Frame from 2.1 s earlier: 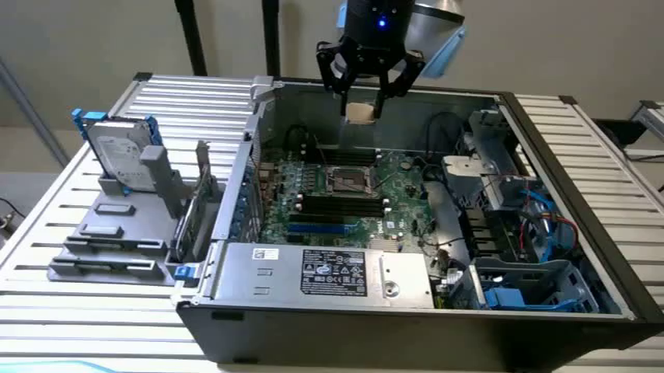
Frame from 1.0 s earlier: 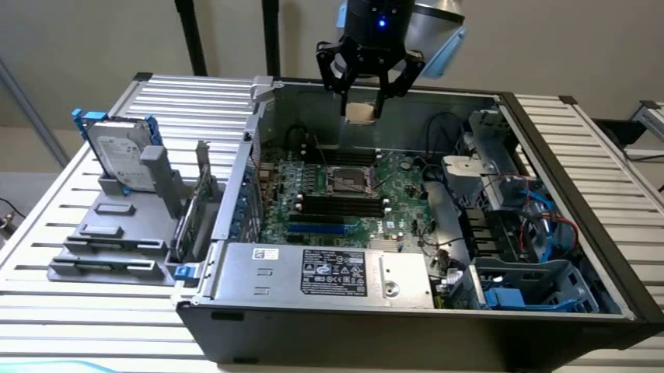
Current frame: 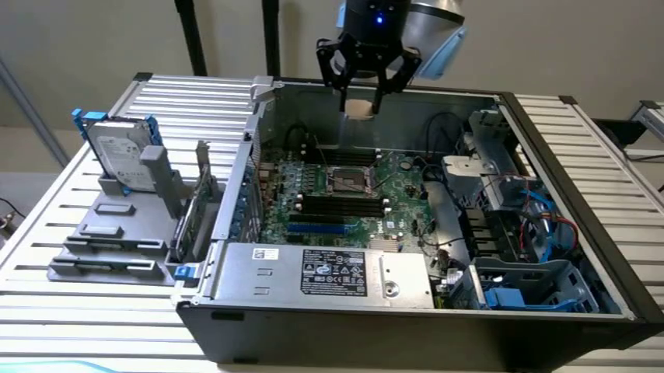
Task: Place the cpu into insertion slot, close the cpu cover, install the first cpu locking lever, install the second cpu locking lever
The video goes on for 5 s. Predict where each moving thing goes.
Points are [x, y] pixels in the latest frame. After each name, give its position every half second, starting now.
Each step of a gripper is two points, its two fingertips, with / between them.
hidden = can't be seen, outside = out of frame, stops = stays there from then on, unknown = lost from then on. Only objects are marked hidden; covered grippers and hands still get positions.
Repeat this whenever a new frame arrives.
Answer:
gripper: [372, 112]/[343, 109] [372, 113]/[343, 110] [372, 116]/[344, 111] [373, 118]/[344, 112] [373, 119]/[345, 112] [373, 121]/[346, 113] [373, 122]/[348, 113] [373, 124]/[349, 113] stops

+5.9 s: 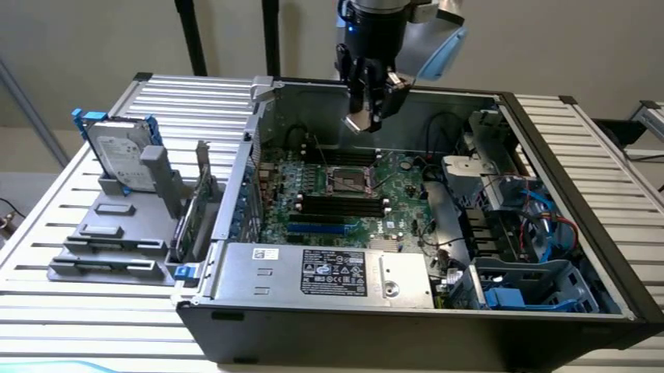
square cpu chip: [359, 121] [359, 123] [359, 124] [359, 125] [359, 126] [359, 128] [359, 129] [356, 132] [355, 136] [353, 139] [353, 143]
gripper: [372, 130]/[356, 115] [372, 132]/[357, 116] [371, 133]/[359, 117] [370, 135]/[360, 118] [369, 137]/[361, 120] [367, 139]/[363, 122] [365, 141]/[363, 124] [362, 144]/[360, 127] [359, 148]/[358, 131] [358, 151]/[356, 134] [356, 154]/[354, 137]

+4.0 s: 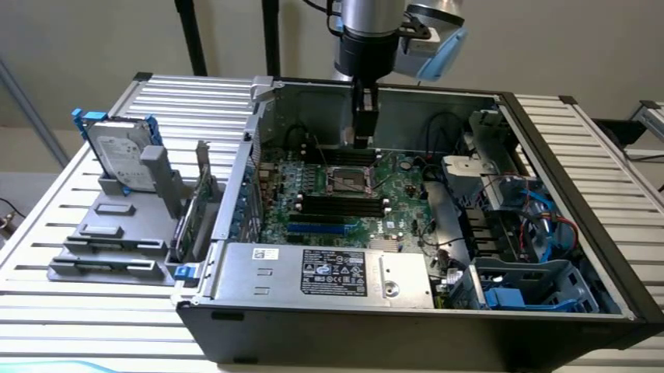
square cpu chip: [355, 136] [353, 139] [353, 143] [353, 146] [354, 150] [353, 154] [352, 157] [352, 161] [352, 163] [352, 166] [351, 169]
gripper: [359, 148]/[358, 131] [358, 151]/[356, 134] [356, 154]/[354, 137] [357, 158]/[355, 141] [357, 162]/[355, 144] [357, 165]/[355, 148] [357, 168]/[354, 151] [356, 172]/[354, 154] [355, 175]/[353, 158] [355, 179]/[352, 161] [354, 183]/[352, 165]

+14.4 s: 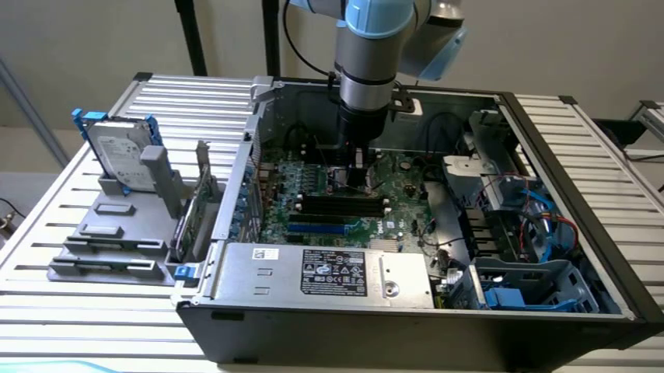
gripper: [350, 193]/[349, 176] [350, 194]/[349, 174] [350, 194]/[349, 173] [350, 191]/[350, 170] [350, 186]/[349, 169] [343, 181]/[343, 173] [333, 177]/[333, 176] stops

